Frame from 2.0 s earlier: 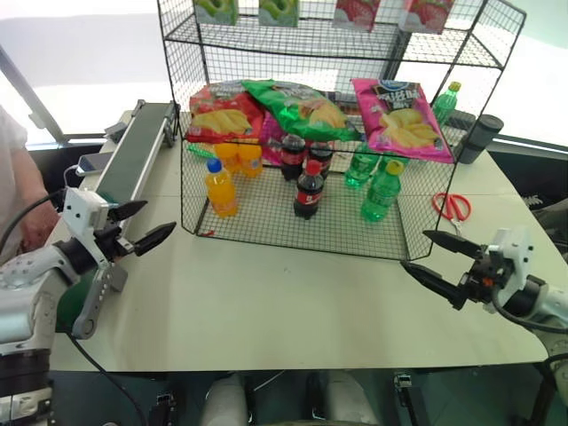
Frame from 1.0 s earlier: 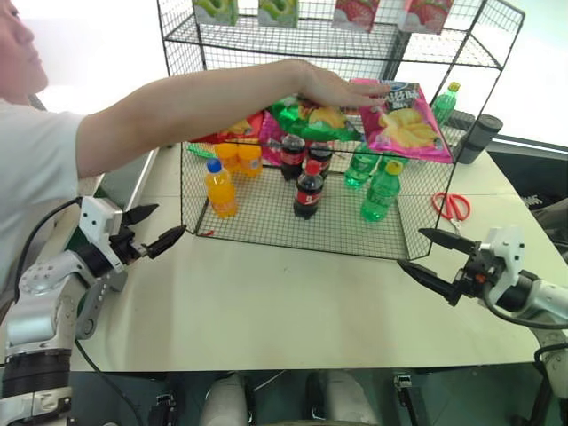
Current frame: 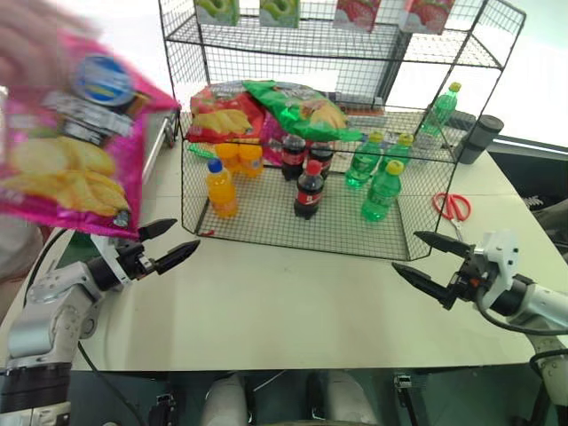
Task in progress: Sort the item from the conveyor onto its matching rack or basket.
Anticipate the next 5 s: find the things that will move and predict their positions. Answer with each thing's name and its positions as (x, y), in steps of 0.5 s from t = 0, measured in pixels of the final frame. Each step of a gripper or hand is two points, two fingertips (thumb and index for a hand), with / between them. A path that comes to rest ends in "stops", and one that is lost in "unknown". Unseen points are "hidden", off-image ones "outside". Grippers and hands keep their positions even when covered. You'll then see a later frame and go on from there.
pink chip bag: (75, 138) (94, 124) (147, 114) (138, 129) (130, 148) (116, 172) (101, 199) (85, 228) (72, 258) (68, 262) (65, 219)
left gripper: (177, 219)/(201, 241) (174, 219)/(197, 242) (172, 223)/(195, 246) (138, 215)/(162, 221) (80, 248)/(110, 282) (56, 266)/(81, 308) (45, 265)/(70, 304) (36, 264)/(63, 300) (46, 255)/(70, 291) (59, 263)/(67, 277) (51, 230)/(57, 239)
right gripper: (414, 233)/(391, 264) (395, 225)/(375, 261) (377, 214)/(357, 258) (367, 223)/(351, 266) (344, 230)/(336, 265) (333, 240)/(329, 276) (331, 241)/(325, 280) (330, 243)/(322, 284) stops
hand on the right: (58, 78)/(96, 35) (85, 105)/(92, 88) (170, 133)/(173, 114) (53, 151)/(77, 132) (31, 214)/(48, 202) (29, 220)/(45, 210) (37, 218)/(51, 207) (43, 216)/(56, 205) (43, 216)/(57, 206) (43, 216)/(58, 204) (38, 212)/(53, 198)
hand on the left: outside (38, 224)/(46, 240) (37, 224)/(46, 240) (34, 220)/(43, 236) (26, 236)/(35, 254) (23, 240)/(32, 258) (21, 241)/(29, 259) (20, 241)/(27, 259) (20, 241)/(25, 259) (18, 241)/(23, 259) outside

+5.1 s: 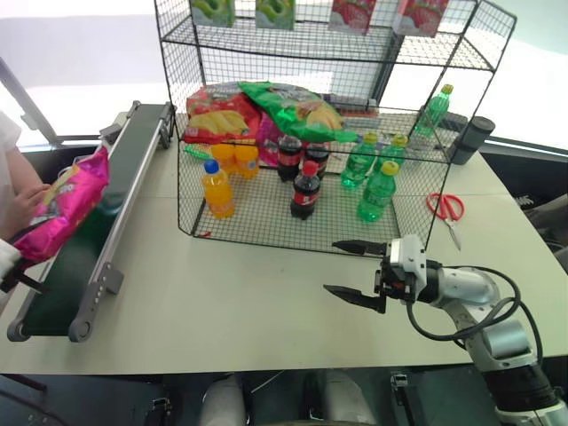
pink chip bag: (64, 208) (97, 205) (177, 214) (228, 230) (238, 250) (248, 270) (252, 260) (259, 268) (265, 266) (335, 217) (424, 121)
green chip bag: (304, 111) (304, 111) (304, 111) (304, 111) (304, 111) (304, 111) (304, 111) (304, 111) (304, 111) (304, 111) (327, 95)
left gripper: (49, 221)/(55, 231) (89, 213)/(91, 219) (167, 220)/(169, 225) (211, 231)/(213, 236) (222, 246)/(225, 251) (233, 261)/(236, 265) (237, 255)/(240, 258) (241, 259)/(246, 263) (224, 248)/(233, 260) (209, 251)/(211, 272) (222, 234)/(225, 258)
right gripper: (331, 244)/(323, 286) (331, 238)/(324, 278) (327, 226)/(318, 261) (327, 223)/(320, 254) (338, 234)/(340, 264) (348, 244)/(360, 273) (319, 266)/(325, 296) (307, 280)/(307, 284) (311, 280)/(311, 284) (369, 246)/(367, 248) (446, 167)/(444, 170)
hand on the right: (37, 211)/(51, 197) outside (41, 209)/(55, 199) (40, 216)/(53, 206) (42, 216)/(56, 206) (44, 215)/(59, 205) (50, 213)/(66, 203) (50, 213)/(67, 203) (49, 213)/(64, 203) (51, 211)/(68, 201) (57, 209)/(74, 199)
hand on the left: outside outside outside (37, 228)/(42, 242) (40, 225)/(44, 239) (43, 222)/(46, 236) (46, 220)/(50, 233) (46, 220)/(50, 233) (46, 220)/(48, 233) (48, 218)/(51, 232) (53, 215)/(58, 226)

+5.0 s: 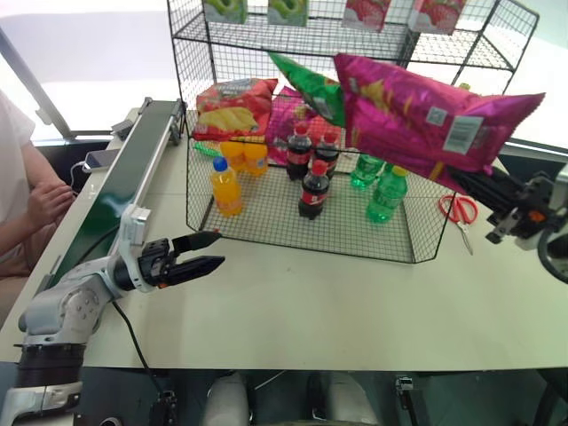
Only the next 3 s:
pink chip bag: (424, 121) (444, 126) (431, 129) (415, 126) (411, 110) (405, 115) (400, 117)
green chip bag: (327, 95) (313, 110) (309, 110) (305, 110) (298, 109) stops
left gripper: (222, 234)/(225, 258) (226, 228)/(231, 256) (240, 209)/(249, 242) (250, 194)/(265, 230) (251, 195)/(270, 230) (249, 196)/(269, 230) (252, 200)/(272, 233)
right gripper: (446, 167)/(444, 170) (468, 170)/(465, 172) (465, 158)/(461, 157) (454, 144)/(449, 139) (443, 132)/(444, 120) (424, 146)/(443, 109) (409, 156)/(446, 110)
hand on the right: (57, 209)/(74, 199) (57, 209)/(74, 199) (55, 210)/(71, 200) (51, 212)/(68, 201) (46, 214)/(62, 204) (48, 213)/(64, 203) (50, 212)/(67, 201)
hand on the left: (53, 215)/(58, 226) (53, 215)/(58, 226) (51, 216)/(55, 228) (48, 218)/(52, 230) stops

